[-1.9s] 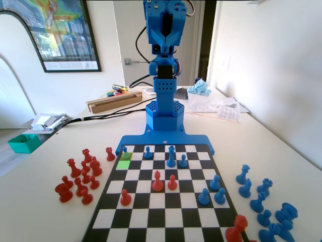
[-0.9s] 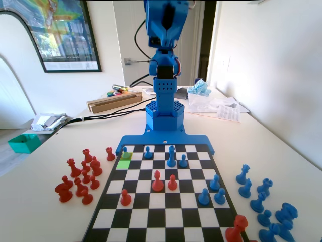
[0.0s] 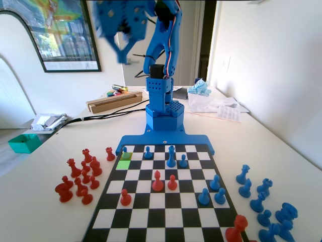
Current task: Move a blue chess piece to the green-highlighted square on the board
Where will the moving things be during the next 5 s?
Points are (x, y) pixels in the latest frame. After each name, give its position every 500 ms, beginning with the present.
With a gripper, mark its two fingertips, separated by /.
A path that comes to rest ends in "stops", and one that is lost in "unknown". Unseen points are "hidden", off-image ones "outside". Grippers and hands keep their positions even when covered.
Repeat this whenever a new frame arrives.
gripper: (120, 82)/(120, 82) (111, 102)/(111, 102) (116, 136)/(122, 135) (124, 149)/(131, 147) (122, 152)/(129, 151) (126, 154)/(133, 152) (126, 156)/(133, 154) (123, 158)/(130, 156) (122, 162)/(129, 160) (125, 164)/(132, 162) (128, 162)/(129, 162)

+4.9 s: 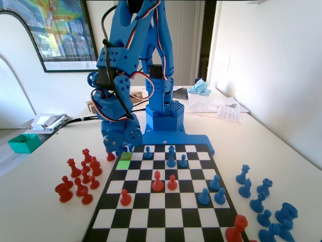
blue pawn: (126, 152) (124, 149) (121, 151) (120, 160) (122, 162) stops
gripper: (127, 164)/(131, 163) (127, 157)/(129, 157) (122, 162)/(123, 162) (119, 171)/(121, 171) (122, 172)/(123, 172) (126, 168)/(135, 166) (115, 153)/(125, 152) (73, 133)/(83, 133) (57, 112)/(60, 112) (79, 89)/(79, 89) (127, 80)/(127, 80)

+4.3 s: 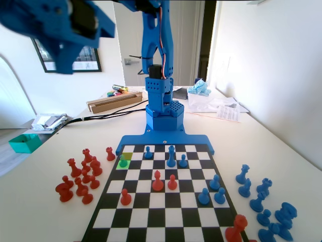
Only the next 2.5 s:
gripper: (64, 96)/(64, 96) (111, 83)/(111, 83) (141, 78)/(141, 78) (152, 73)/(152, 73) (158, 66)/(158, 66) (160, 61)/(160, 61)

